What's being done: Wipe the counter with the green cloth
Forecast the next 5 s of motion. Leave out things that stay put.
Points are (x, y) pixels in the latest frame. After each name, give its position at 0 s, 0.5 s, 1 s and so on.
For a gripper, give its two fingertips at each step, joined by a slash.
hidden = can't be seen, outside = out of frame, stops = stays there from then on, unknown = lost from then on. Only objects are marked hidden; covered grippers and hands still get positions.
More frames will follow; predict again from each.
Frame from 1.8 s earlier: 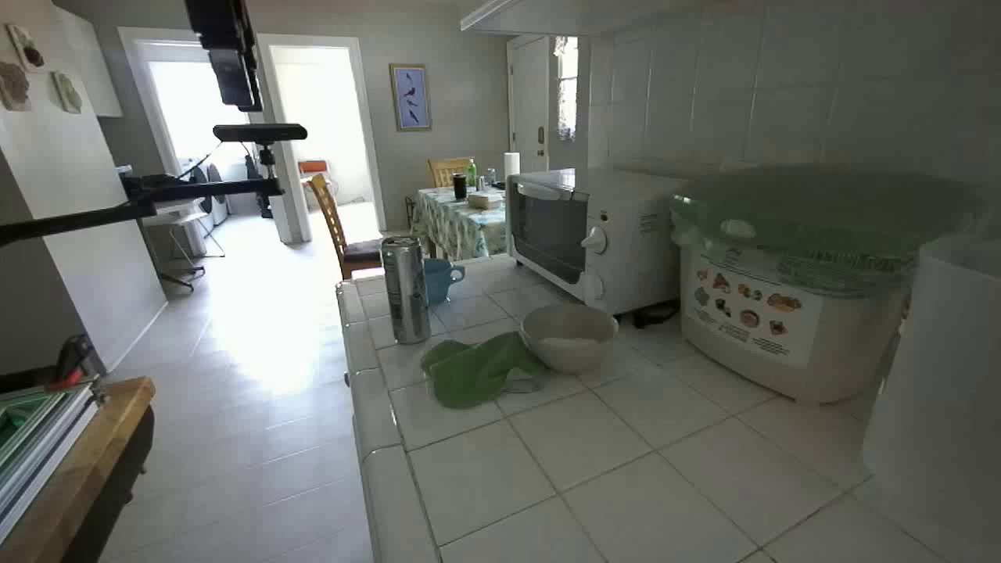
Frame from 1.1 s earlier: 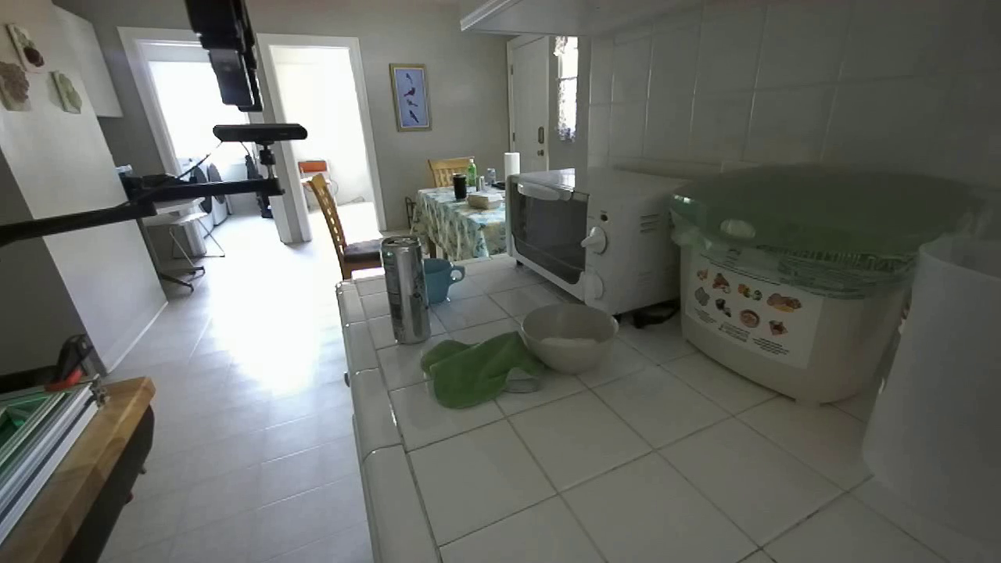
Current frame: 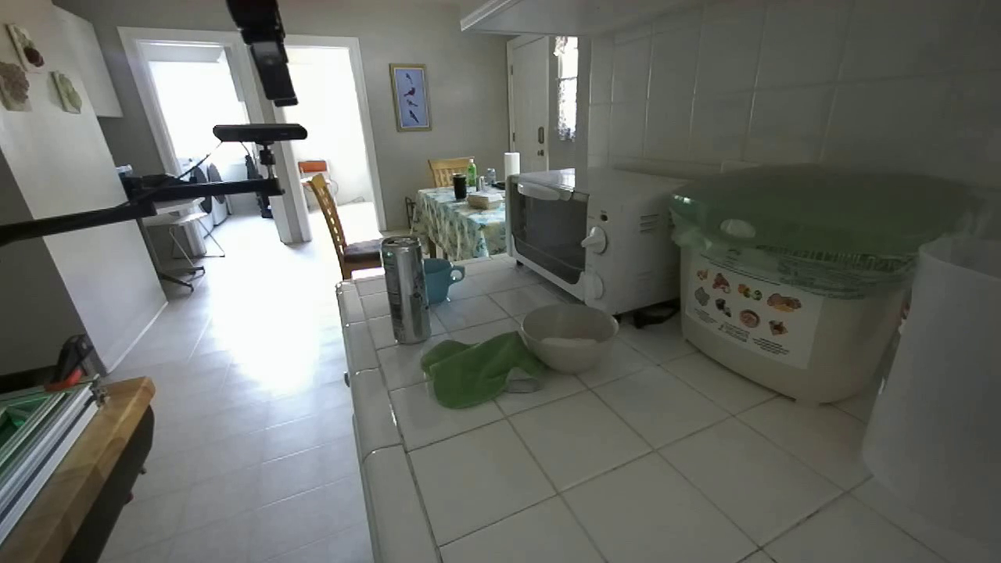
gripper: (283, 97)/(288, 105) (355, 133)/(351, 135) (401, 206)/(392, 194) (419, 273)/(408, 251) (428, 300)/(415, 276) (446, 322)/(433, 296) (471, 337)/(455, 309) (495, 355)/(476, 327) (489, 378)/(471, 350) (490, 377)/(483, 365) (491, 378)/(490, 376)

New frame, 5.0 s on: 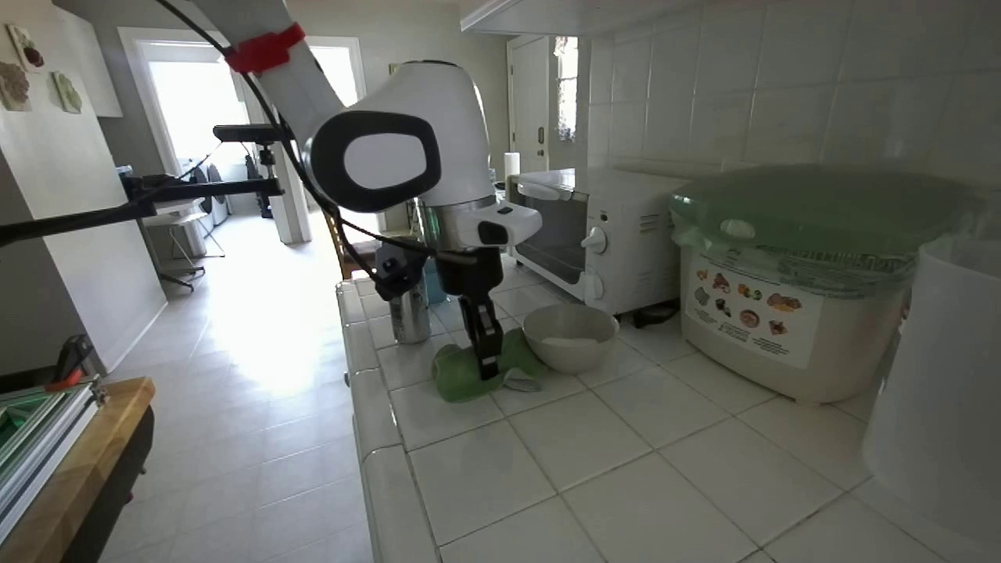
green cloth: (485, 368) (502, 411) (519, 454) (543, 482) (569, 436) (561, 434) (547, 414) (532, 391) (539, 428) (552, 475) (542, 454)
gripper: (491, 378)/(490, 376) (505, 410)/(504, 408) (517, 464)/(517, 460) (535, 499)/(535, 493) (564, 445)/(564, 440) (552, 438)/(552, 434) (539, 430)/(539, 427) (516, 387)/(516, 384) (537, 441)/(537, 437) (538, 467)/(539, 463) (518, 411)/(518, 408)

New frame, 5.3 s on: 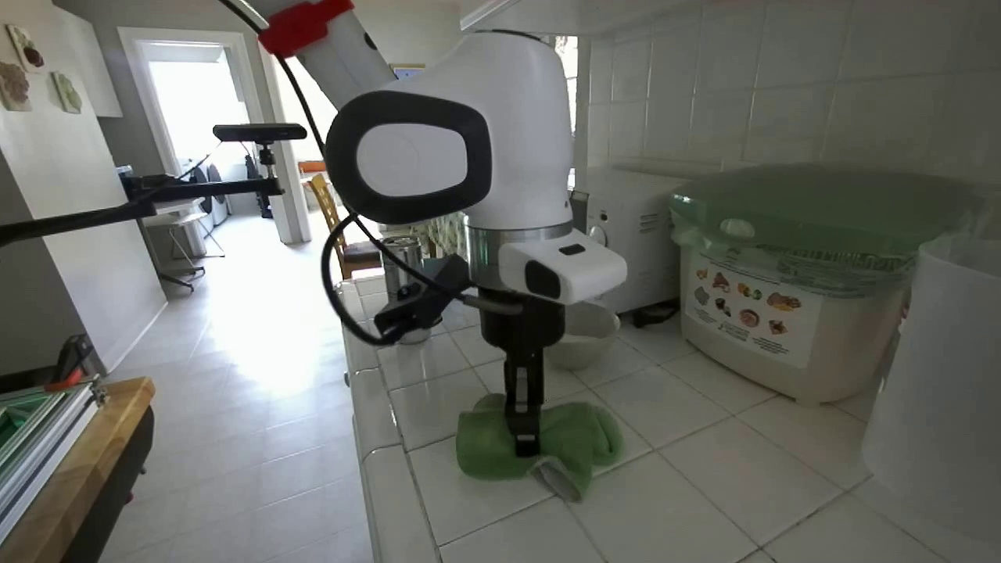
green cloth: (536, 443) (540, 473) (540, 474) (538, 468) (537, 462) (532, 444) (540, 471) (550, 502) stops
gripper: (529, 457)/(529, 453) (533, 512)/(533, 507) (517, 429)/(517, 425) (536, 509)/(537, 503) (531, 485)/(531, 480) (517, 433)/(517, 430) (533, 516)/(534, 510) (536, 505)/(537, 500) (537, 516)/(544, 469) (568, 450)/(568, 386) (484, 316)/(490, 286)

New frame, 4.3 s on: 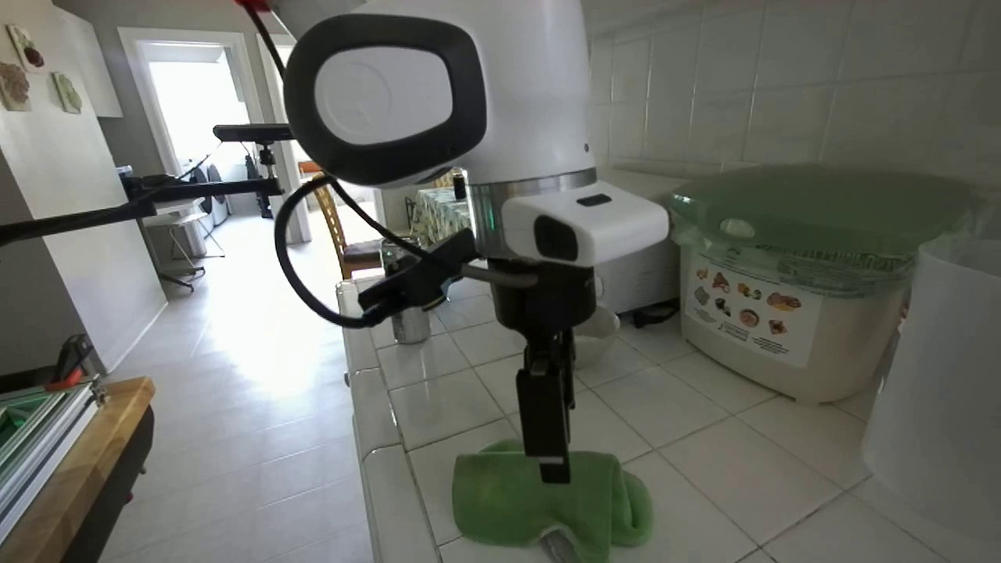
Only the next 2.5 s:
gripper: (560, 482)/(564, 415) (536, 377)/(535, 333) (371, 193)/(395, 178) (323, 132)/(359, 125) (349, 97)/(362, 106) (368, 96)/(371, 109)

